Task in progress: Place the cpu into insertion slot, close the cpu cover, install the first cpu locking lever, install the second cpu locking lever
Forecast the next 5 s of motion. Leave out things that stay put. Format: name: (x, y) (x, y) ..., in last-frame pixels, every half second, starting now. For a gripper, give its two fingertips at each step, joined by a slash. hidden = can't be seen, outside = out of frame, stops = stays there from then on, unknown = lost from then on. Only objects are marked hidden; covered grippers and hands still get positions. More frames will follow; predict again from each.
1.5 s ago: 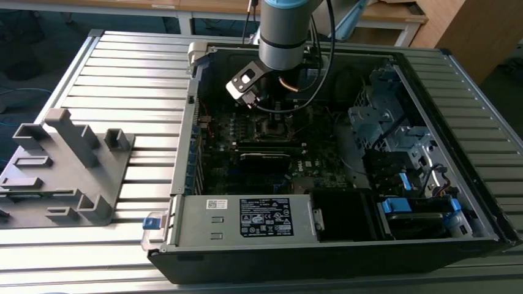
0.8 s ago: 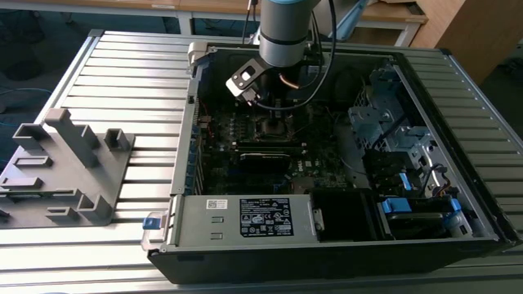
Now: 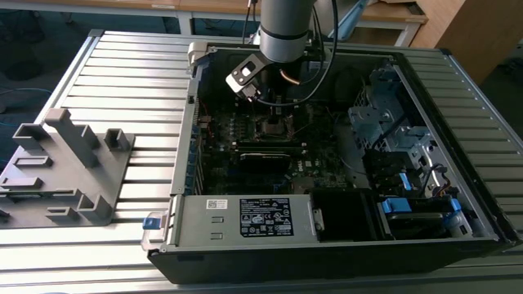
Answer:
gripper: (276, 122)/(276, 122) (276, 122)/(276, 122) (276, 121)/(276, 121) (276, 119)/(276, 118) (276, 118)/(276, 118) (277, 117)/(277, 117) (277, 115)/(277, 115) (277, 113)/(277, 113) stops

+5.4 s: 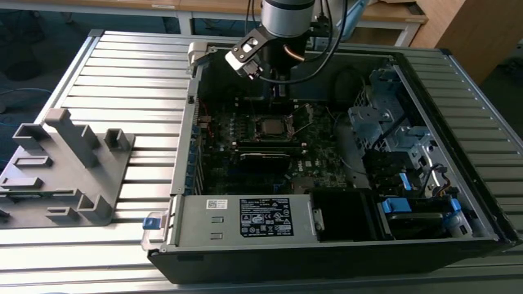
gripper: (278, 109)/(278, 109) (278, 109)/(278, 109) (279, 109)/(279, 109) (283, 109)/(283, 109) (288, 109)/(288, 109) (289, 109)/(289, 109) (290, 108)/(290, 108) (290, 107)/(290, 107) (292, 107)/(292, 107) (297, 107)/(297, 107) (302, 107)/(302, 107)

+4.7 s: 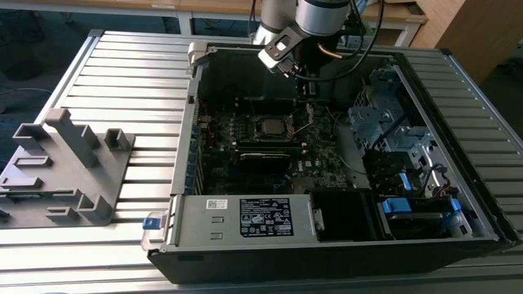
gripper: (299, 107)/(299, 107) (304, 107)/(304, 107) (309, 107)/(309, 107) (313, 107)/(313, 107) (317, 107)/(317, 107) (321, 107)/(321, 107) (321, 107)/(321, 107) (321, 107)/(321, 107) (321, 108)/(321, 108) (321, 110)/(320, 110) (320, 112)/(320, 112)

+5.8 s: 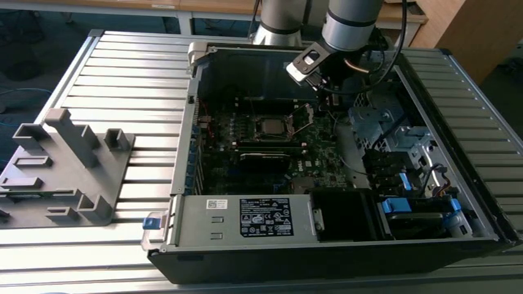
metal CPU socket cover: (301, 119) (301, 119) (300, 119) (300, 118) (298, 118) (296, 117) (293, 117) (289, 118) (284, 121) (278, 124) (273, 127)
gripper: (320, 114)/(320, 113) (320, 114)/(320, 113) (319, 114)/(319, 113) (316, 114)/(316, 114) (312, 114)/(312, 114) (308, 114)/(308, 114) (303, 114)/(303, 114) (298, 114)/(298, 114) stops

